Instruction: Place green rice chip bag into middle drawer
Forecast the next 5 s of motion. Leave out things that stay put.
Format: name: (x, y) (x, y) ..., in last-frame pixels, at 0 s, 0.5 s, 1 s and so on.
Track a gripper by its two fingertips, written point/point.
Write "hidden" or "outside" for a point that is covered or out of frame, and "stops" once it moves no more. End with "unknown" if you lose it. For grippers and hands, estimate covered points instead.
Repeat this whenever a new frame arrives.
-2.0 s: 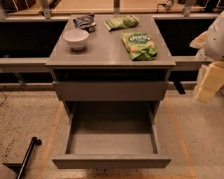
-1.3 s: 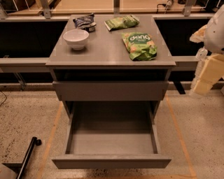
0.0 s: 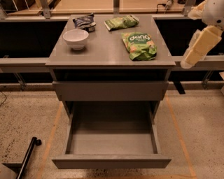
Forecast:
robot gripper: (184, 66)/(184, 55) (164, 59)/(165, 49) (147, 49)/(149, 41) (141, 47)/(143, 40) (141, 49)/(143, 42) (138, 50)/(140, 43) (137, 51)/(139, 44) (133, 55)/(136, 47) (132, 57)/(135, 49) (133, 56)/(135, 49) (133, 52)/(135, 49)

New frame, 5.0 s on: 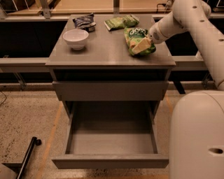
green Dang rice chip bag: (140, 42) (139, 41) (142, 44) (146, 49) (148, 63) (144, 74) (141, 79) (137, 94) (134, 110) (134, 121) (133, 125)
robot gripper: (133, 52)/(135, 49) (133, 52)/(135, 49) (138, 57)/(139, 53) (145, 64)/(146, 60) (150, 77)/(150, 73) (147, 88)/(147, 84) (144, 93)/(143, 88) (139, 107)/(139, 103) (135, 122)/(135, 118) (134, 131)/(134, 128) (133, 135)/(132, 131)

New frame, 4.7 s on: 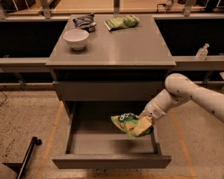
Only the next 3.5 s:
green Dang rice chip bag: (133, 125) (133, 126) (133, 127) (133, 128) (134, 131) (135, 132) (135, 133) (136, 136)
robot gripper: (133, 134)/(133, 131) (132, 135)/(132, 131) (131, 135)/(131, 132) (131, 136)/(131, 133) (132, 138)/(132, 135) (132, 139)/(132, 136) (132, 140)/(132, 137) (133, 141)/(132, 136)

